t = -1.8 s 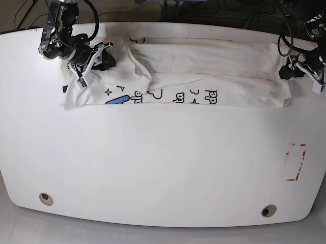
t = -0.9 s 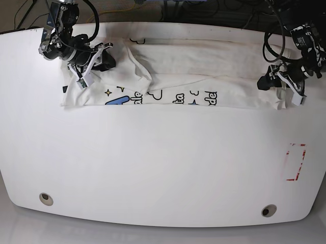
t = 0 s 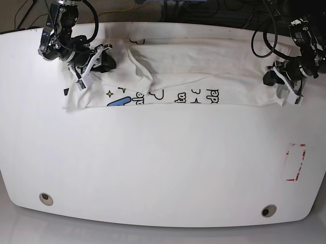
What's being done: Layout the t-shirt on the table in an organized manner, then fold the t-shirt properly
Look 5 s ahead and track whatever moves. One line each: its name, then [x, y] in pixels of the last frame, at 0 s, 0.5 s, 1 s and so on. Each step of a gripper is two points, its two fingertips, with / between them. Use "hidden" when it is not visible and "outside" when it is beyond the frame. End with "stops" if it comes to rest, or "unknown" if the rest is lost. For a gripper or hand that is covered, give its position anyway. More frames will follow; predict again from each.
white printed t-shirt: [175, 73] [168, 76] [158, 76] [152, 76] [151, 76] [149, 76] [147, 76] [145, 76] [146, 76] [149, 76] [151, 76]
robot's left gripper: [268, 89]/[266, 89] [250, 98]/[248, 98] [216, 89]/[214, 88] [201, 88]/[198, 88] [200, 89]/[197, 89] [199, 99]/[190, 97] [174, 100]/[165, 97] [177, 101]/[168, 96] [179, 101]/[170, 96] [209, 104]/[199, 100] [208, 105]/[199, 101]

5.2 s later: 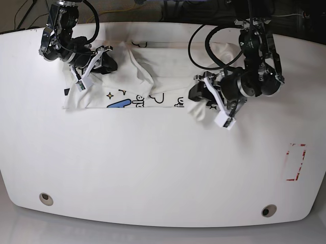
robot's left gripper: [198, 105]/[188, 101] [194, 112]/[177, 101] [209, 125]/[191, 114] [229, 121]/[212, 111] [228, 106]/[212, 96] [224, 102]/[209, 92] [212, 97]/[212, 96] [205, 91]/[205, 90] [187, 76]/[186, 76] [171, 63]/[169, 61] [171, 62]/[168, 55]

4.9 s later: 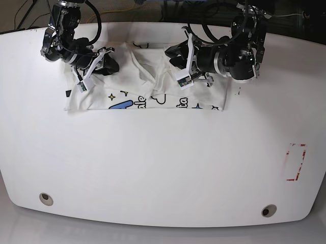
robot's left gripper: [169, 62]/[166, 55] [186, 85]/[182, 78] [186, 99]/[174, 86] [164, 109]/[153, 96] [157, 105]/[147, 91] [159, 101]/[149, 87] [158, 94]/[152, 86] [157, 90]/[156, 89] [167, 108]/[166, 107] [168, 115]/[167, 114] [165, 119]/[164, 117]

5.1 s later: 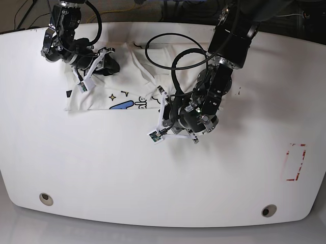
robot's left gripper: [163, 120]/[162, 119] [160, 127]/[154, 118] [158, 133]/[148, 119] [203, 107]/[196, 98] [209, 91]/[206, 87] [207, 86]/[205, 84] [207, 86]/[205, 84] [210, 86]/[207, 84] stops
robot's right gripper: [116, 71]/[111, 72] [116, 71]/[111, 72] [116, 71]/[111, 72] [115, 71]/[110, 73] [115, 71]/[110, 72] [114, 75]/[109, 76] [100, 91]/[84, 96] [70, 98]/[54, 94] [74, 91]/[62, 84] [95, 89]/[81, 86] [90, 87]/[89, 86]

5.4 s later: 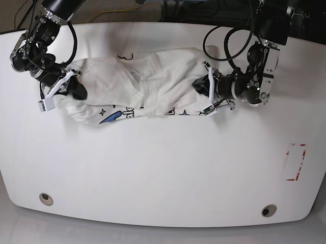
white printed t-shirt: [143, 84] [145, 88] [151, 89] [153, 89] [154, 89] [152, 90] [154, 91] [163, 95] [166, 96] stops
robot's left gripper: [197, 88]/[195, 86] [178, 95]/[176, 92] [176, 95]/[174, 93] [176, 95]/[174, 93] [176, 96]/[174, 93] [176, 96]/[174, 93] [177, 98]/[175, 95] [195, 117]/[185, 108] [226, 154]/[211, 144] [201, 138]/[187, 127] [178, 93]/[175, 90]
robot's right gripper: [84, 99]/[82, 99] [109, 105]/[107, 107] [132, 100]/[130, 102] [142, 99]/[140, 101] [155, 93]/[145, 102] [168, 88]/[146, 109] [157, 87]/[136, 108] [150, 86]/[129, 108] [150, 94]/[127, 116] [145, 115]/[123, 135] [142, 121]/[140, 123]

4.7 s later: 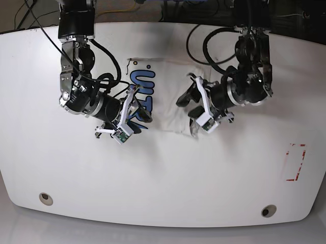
white printed t-shirt: [167, 96] [167, 96] [161, 97] [159, 95] [161, 95] [163, 95] [167, 93] [173, 91] [173, 91] [175, 91] [177, 91]
robot's left gripper: [189, 118]/[178, 108] [178, 80]/[176, 76] [179, 80]/[177, 77] [187, 104]/[185, 100] [180, 117]/[178, 113] [169, 86]/[167, 83] [186, 88]/[184, 85] [193, 96]/[191, 93] [166, 123]/[162, 120] [137, 101]/[134, 98] [157, 86]/[155, 84]
robot's right gripper: [148, 123]/[137, 132] [144, 122]/[141, 124] [134, 111]/[132, 112] [145, 83]/[143, 85] [133, 104]/[129, 107] [124, 108]/[121, 110] [136, 88]/[133, 89] [141, 85]/[138, 87] [114, 97]/[111, 100] [104, 100]/[100, 102] [105, 99]/[101, 101]

